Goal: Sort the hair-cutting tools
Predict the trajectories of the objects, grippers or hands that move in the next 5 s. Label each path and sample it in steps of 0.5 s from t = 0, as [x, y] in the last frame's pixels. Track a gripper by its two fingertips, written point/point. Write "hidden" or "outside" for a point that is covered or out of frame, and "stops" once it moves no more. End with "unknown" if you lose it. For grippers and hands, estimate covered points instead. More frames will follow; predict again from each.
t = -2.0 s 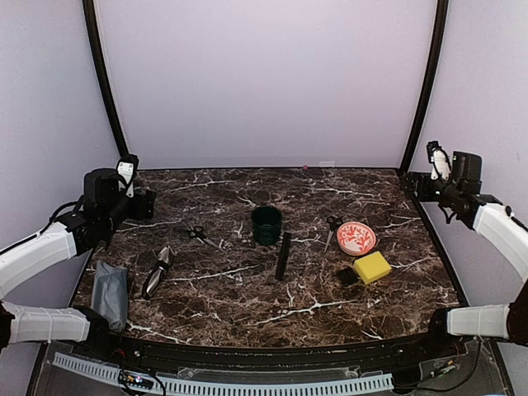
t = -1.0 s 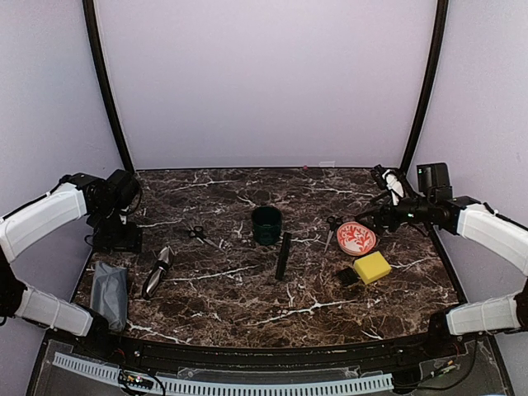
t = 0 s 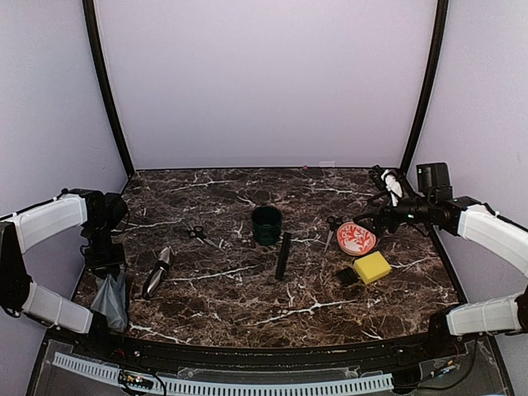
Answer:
grey zippered pouch: [110, 300] [161, 238] [228, 205] [259, 196] [268, 196] [289, 202] [300, 227] [296, 265] [292, 274] [279, 279] [264, 267]
black and silver hair clipper: [158, 272] [158, 272] [158, 272] [158, 272] [158, 272] [158, 272] [158, 272] [158, 272] [158, 274] [162, 272] [176, 245]
robot's left gripper: [110, 280]/[115, 279] [145, 196]/[146, 196] [221, 190]/[222, 189] [245, 181]/[245, 181] [248, 183]/[248, 183] [203, 200]/[223, 192] [150, 264]/[176, 269] [152, 268]/[172, 272] [157, 270]/[174, 274] [162, 266]/[175, 269] [185, 216]/[198, 218]
robot's right gripper: [354, 220]/[368, 201] [351, 212]/[362, 196] [306, 185]/[315, 178] [281, 202]/[291, 197] [285, 194]/[286, 193] [306, 187]/[307, 187] [314, 209]/[314, 209] [307, 249]/[307, 248] [303, 257]/[303, 256] [300, 264]/[303, 254] [318, 243]/[322, 232]

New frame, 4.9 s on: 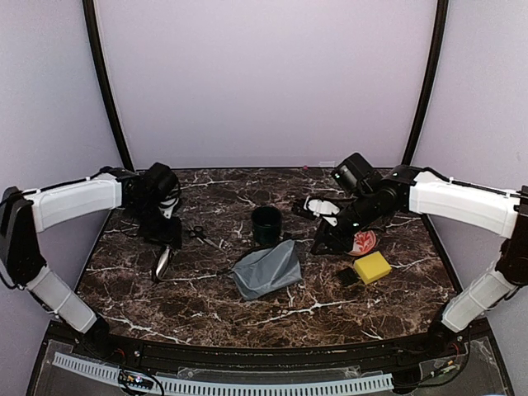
grey zippered pouch: [266, 269] [257, 261] [254, 255] [254, 255] [264, 280] [269, 286] [274, 292] [279, 298] [277, 297] [296, 273] [309, 287]
black and silver hair clipper: [164, 255] [209, 216] [219, 224] [216, 226] [215, 226] [209, 247] [203, 268] [198, 289] stops
robot's left gripper: [168, 245]/[181, 247] [211, 199]/[221, 202] [221, 209]/[231, 212] [218, 212]/[229, 214] [215, 213]/[226, 215] [203, 244]/[216, 245] [197, 277]/[210, 279] [199, 279]/[212, 281] [196, 277]/[216, 280] [216, 223]/[234, 226] [265, 234]/[275, 247]
robot's right gripper: [312, 252]/[316, 239] [305, 234]/[313, 226] [278, 233]/[287, 231] [277, 247]/[283, 242] [289, 265]/[289, 263] [324, 304]/[319, 287] [321, 277]/[321, 261] [319, 290]/[319, 278] [313, 273]/[312, 272] [310, 235]/[309, 234] [321, 247]/[321, 246]

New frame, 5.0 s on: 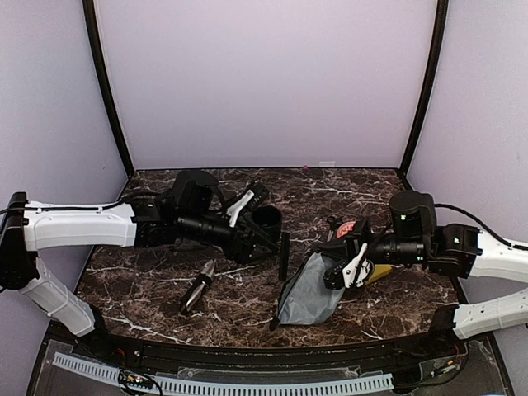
grey zippered pouch: [309, 289] [307, 281] [303, 277] [289, 267] [284, 265] [285, 266] [288, 262] [289, 254] [290, 256] [292, 263] [292, 269]
robot's left gripper: [267, 237]/[277, 251] [282, 263]/[289, 277] [286, 265]/[286, 266] [266, 251]/[267, 252] [269, 256]/[269, 257] [274, 259]/[275, 259] [275, 258]/[279, 261] [215, 249]/[236, 259] [197, 277]/[219, 286] [198, 274]/[218, 281] [201, 277]/[214, 283]
robot's right gripper: [320, 248]/[320, 247] [316, 244]/[315, 243] [319, 246]/[318, 237] [321, 243]/[325, 221] [301, 248]/[309, 223] [301, 262]/[308, 241] [305, 253]/[306, 251] [317, 243]/[318, 241] [311, 244]/[312, 243] [312, 249]/[313, 248] [312, 252]/[312, 251]

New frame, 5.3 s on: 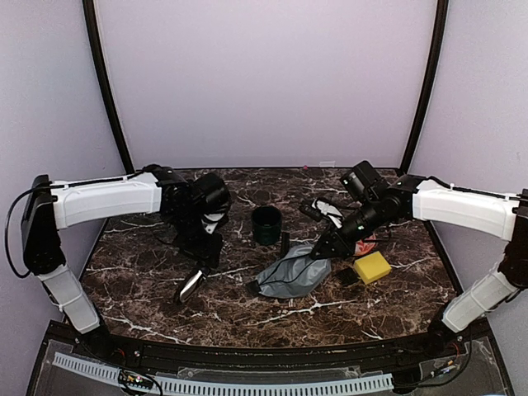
grey zippered pouch: [293, 272] [288, 277] [286, 278] [285, 281] [285, 282] [274, 287] [270, 291] stops
black and silver hair clipper: [196, 277] [267, 241] [292, 242] [281, 263] [277, 273] [273, 278] [271, 282] [269, 286] stops
robot's left gripper: [203, 262]/[217, 267] [272, 219]/[281, 229] [297, 223]/[305, 235] [285, 246]/[292, 259] [277, 256]/[284, 269] [273, 263]/[280, 275] [271, 267]/[278, 279] [272, 269]/[279, 282] [276, 277]/[282, 290] [273, 277]/[280, 289] [267, 265]/[278, 285]
robot's right gripper: [311, 256]/[312, 254] [307, 261]/[308, 260] [306, 263]/[307, 262] [306, 263]/[306, 262] [305, 262]/[305, 261] [310, 268]/[313, 264] [309, 270]/[311, 268] [308, 275]/[308, 275] [306, 274]/[306, 274] stops

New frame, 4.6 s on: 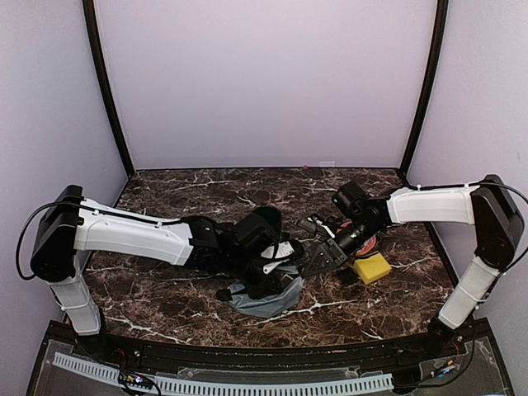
grey zippered pouch: [266, 294] [267, 289] [272, 287] [277, 284] [284, 273] [291, 257] [297, 265] [285, 242] [285, 262] [285, 275] [285, 279]
black and silver hair clipper: [271, 290] [271, 285] hidden hidden hidden hidden hidden [286, 243] hidden hidden hidden
robot's left gripper: [272, 276]/[279, 289] [263, 251]/[279, 275] [214, 224]/[240, 237] [211, 291]/[230, 290] [240, 279]/[240, 279] [243, 264]/[244, 264] [250, 263]/[251, 263] [239, 236]/[240, 236] [239, 261]/[240, 261] [244, 282]/[245, 282] [241, 275]/[246, 275]
robot's right gripper: [306, 273]/[306, 273] [308, 269]/[308, 268] [311, 264]/[311, 264] [317, 264]/[318, 263] [322, 256]/[322, 255] [326, 235]/[326, 235] [332, 240]/[333, 240] [332, 227]/[332, 227] [330, 248]/[330, 247] [327, 260]/[328, 260] [326, 261]/[328, 261]

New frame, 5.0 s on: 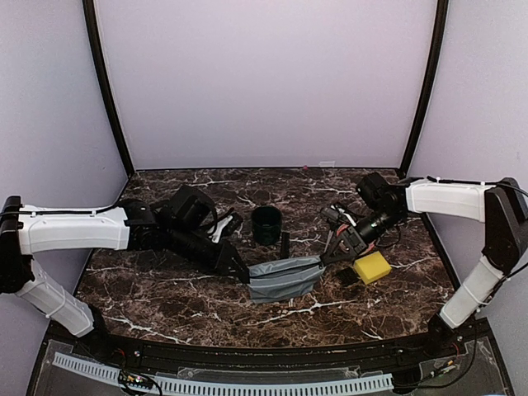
black-handled scissors: hidden hidden [204, 238] [204, 238] [201, 238] [204, 244] [205, 247] [205, 247] [204, 247] [205, 251] [220, 243]
robot's left gripper: [241, 273]/[247, 272] [208, 245]/[222, 247] [176, 227]/[199, 232] [190, 216]/[207, 217] [192, 226]/[203, 226] [175, 256]/[186, 257] [190, 223]/[200, 230] [203, 239]/[208, 247] [199, 248]/[202, 254] [200, 255]/[202, 258] [217, 241]/[219, 244]
robot's right gripper: [326, 260]/[327, 259] [338, 220]/[342, 214] [349, 223]/[354, 215] [348, 229]/[352, 221] [340, 225]/[343, 219] [338, 226]/[340, 221] [344, 232]/[346, 226] [346, 236]/[348, 230] [346, 237]/[348, 231] [348, 240]/[350, 234] [334, 215]/[335, 207]

